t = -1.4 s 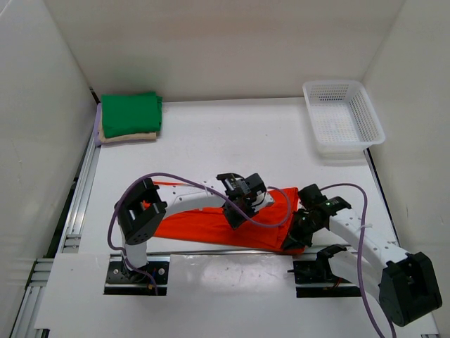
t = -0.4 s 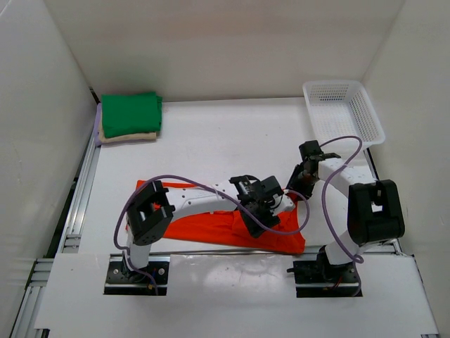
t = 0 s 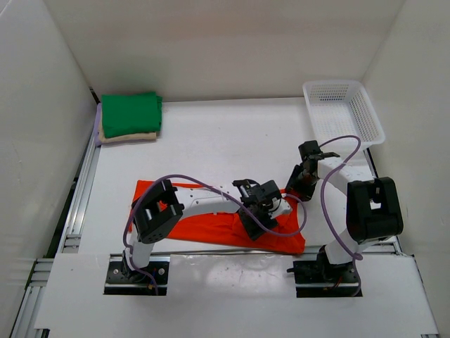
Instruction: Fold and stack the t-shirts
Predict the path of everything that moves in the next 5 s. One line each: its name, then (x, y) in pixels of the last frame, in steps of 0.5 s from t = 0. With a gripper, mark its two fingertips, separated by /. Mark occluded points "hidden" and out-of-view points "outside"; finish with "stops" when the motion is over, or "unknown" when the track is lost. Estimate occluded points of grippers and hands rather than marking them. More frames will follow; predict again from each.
orange t-shirt: (217, 215) (217, 215) (217, 215) (217, 215) (217, 215) (215, 212) (209, 203) (203, 192) (204, 179) (213, 159) (213, 159)
robot's left gripper: (249, 227)/(256, 240) (248, 231)/(254, 243) (249, 231)/(255, 244) (263, 217)/(271, 233) (225, 189)/(237, 199) (146, 185)/(162, 187) (117, 197)/(135, 195) (116, 192)/(134, 188) (101, 190)/(124, 183) (94, 170)/(118, 163) (80, 179)/(107, 170)
robot's right gripper: (287, 195)/(297, 201) (291, 195)/(291, 195) (290, 186)/(290, 186) (284, 176)/(289, 180) (289, 178)/(293, 180) (275, 198)/(275, 198) (257, 140)/(257, 140) (253, 165)/(253, 165) (257, 149)/(257, 149) (249, 107)/(255, 110) (242, 178)/(255, 182)

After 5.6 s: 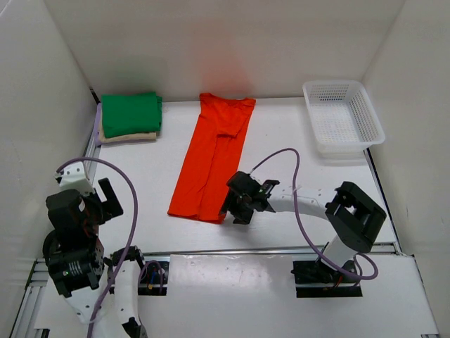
orange t-shirt: (213, 159) (214, 160) (219, 168) (224, 175) (224, 175) (224, 175) (224, 165) (224, 151) stops
robot's left gripper: (80, 206)/(111, 195) (85, 214)/(115, 204) (127, 184)/(149, 180) (179, 217)/(195, 223) (188, 239)/(203, 242) (201, 239)/(201, 239) (201, 220)/(201, 220) (197, 168)/(197, 168) (192, 154)/(199, 154) (195, 157)/(205, 161) (223, 164)/(233, 169)
robot's right gripper: (220, 213)/(233, 220) (220, 218)/(220, 218) (249, 233)/(254, 236) (249, 234)/(258, 238) (247, 236)/(257, 240) (248, 236)/(249, 237) (247, 217)/(247, 217) (254, 165)/(254, 165) (248, 147)/(253, 149) (261, 161)/(262, 162) (244, 180)/(244, 180)

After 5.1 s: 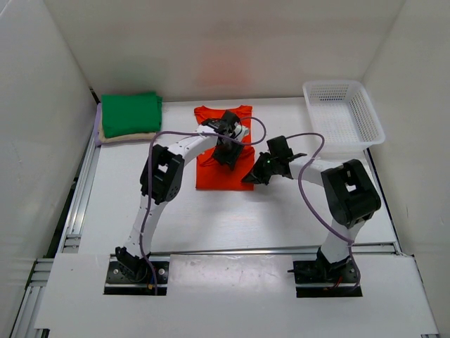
orange t-shirt: (224, 149) (224, 147) (224, 147) (224, 147) (224, 147) (223, 154) (220, 176) (219, 187) (219, 190) (219, 183) (219, 179)
robot's left gripper: (224, 165)/(233, 169) (211, 144)/(222, 150) (184, 133)/(200, 138) (190, 184)/(205, 188) (194, 187)/(204, 189) (199, 187)/(199, 187) (185, 206)/(185, 206) (179, 198)/(179, 198) (188, 173)/(188, 173) (193, 163)/(193, 163) (172, 145)/(182, 147)
robot's right gripper: (242, 180)/(242, 180) (242, 188)/(242, 188) (243, 178)/(247, 180) (247, 179)/(258, 186) (246, 185)/(253, 190) (248, 186)/(248, 186) (249, 200)/(249, 200) (248, 205)/(248, 205) (252, 179)/(252, 179) (250, 167)/(250, 167) (256, 149)/(262, 153)

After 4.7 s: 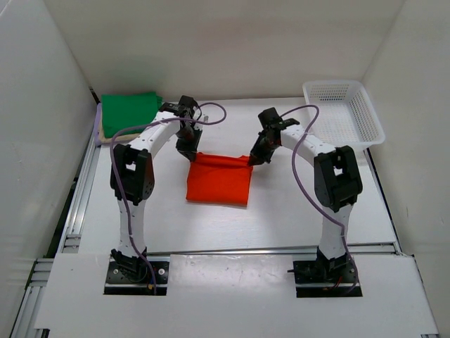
orange t-shirt: (219, 180) (219, 178) (219, 177) (219, 176) (219, 175) (220, 174) (205, 154) (184, 126) (169, 116) (150, 114) (130, 113)
robot's left gripper: (192, 160)/(193, 161) (171, 145)/(180, 146) (193, 158)/(197, 159) (183, 148)/(195, 150) (176, 174)/(194, 173) (196, 183)/(200, 181) (187, 152)/(187, 152) (168, 118)/(168, 118) (151, 95)/(151, 95) (113, 95)/(114, 95) (84, 113)/(103, 108)
robot's right gripper: (249, 164)/(250, 164) (254, 152)/(255, 152) (245, 164)/(245, 164) (251, 154)/(251, 154) (259, 172)/(261, 173) (255, 180)/(256, 181) (269, 168)/(270, 169) (277, 170)/(278, 171) (279, 175)/(281, 176) stops

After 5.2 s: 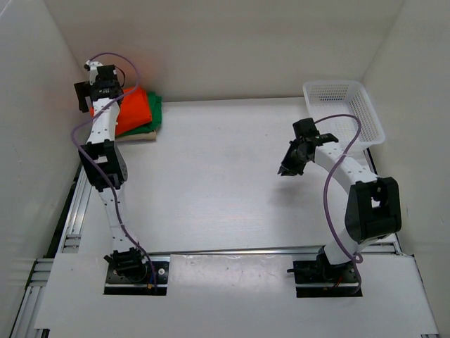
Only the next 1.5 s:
robot's left gripper: (82, 108)/(101, 103) (102, 122)/(127, 120) (112, 206)/(137, 202) unknown
robot's right gripper: (279, 172)/(281, 173) (280, 162)/(290, 167) (281, 160)/(293, 164) unknown

